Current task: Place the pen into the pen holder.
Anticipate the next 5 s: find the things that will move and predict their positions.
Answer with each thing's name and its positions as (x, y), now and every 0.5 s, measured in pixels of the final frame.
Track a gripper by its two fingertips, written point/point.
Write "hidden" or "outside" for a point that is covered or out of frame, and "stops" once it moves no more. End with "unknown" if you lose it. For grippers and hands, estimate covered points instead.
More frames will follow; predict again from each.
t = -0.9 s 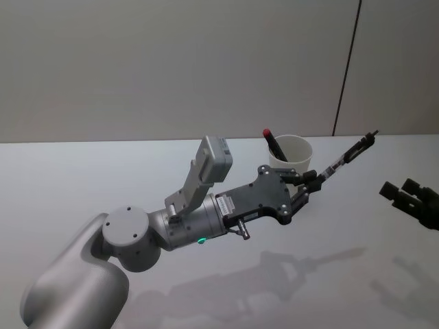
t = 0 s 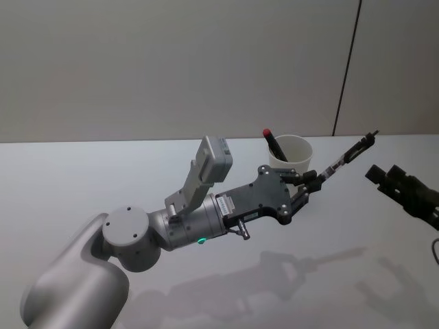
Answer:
black pen with clear barrel: (340, 162) (340, 162) (340, 162) (340, 162) (340, 162) (340, 162) (340, 162) (340, 160) (339, 158) (339, 155) (344, 145)
robot's left gripper: (314, 180)/(318, 186) (314, 180)/(318, 186) (314, 180)/(318, 186) (314, 180)/(318, 186) (314, 180)/(318, 186) (314, 180)/(318, 186) (314, 180)/(318, 186) (314, 179)/(318, 185) (313, 175)/(322, 190) (309, 166)/(328, 199) (306, 163)/(330, 203)
robot's right gripper: (369, 172)/(390, 170) (357, 160)/(378, 163) (349, 157)/(370, 163) (344, 156)/(365, 164) (343, 151)/(364, 160) (343, 147)/(363, 156) (348, 145)/(358, 150) (355, 143)/(358, 144) (357, 137)/(360, 138) (354, 135)/(357, 136) (362, 127)/(366, 127)

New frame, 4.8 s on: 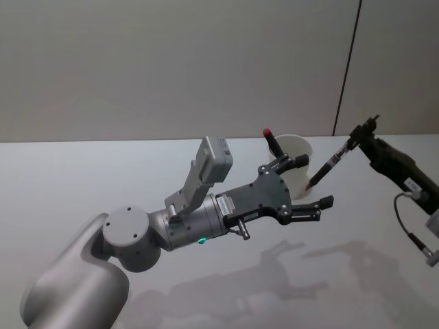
black pen with clear barrel: (342, 152) (346, 135) (349, 117) (348, 105) (340, 102) (331, 98) (325, 99) (320, 104) (312, 117) (306, 131) (303, 146)
robot's right gripper: (357, 132)/(360, 132) (370, 117)/(373, 117) (367, 96)/(371, 95) (353, 85)/(357, 84) (341, 83)/(345, 81) (334, 80)/(337, 78) (329, 81)/(333, 80) (323, 87)/(326, 85) (315, 95)/(319, 93) (306, 102)/(316, 96) (300, 106)/(321, 95)

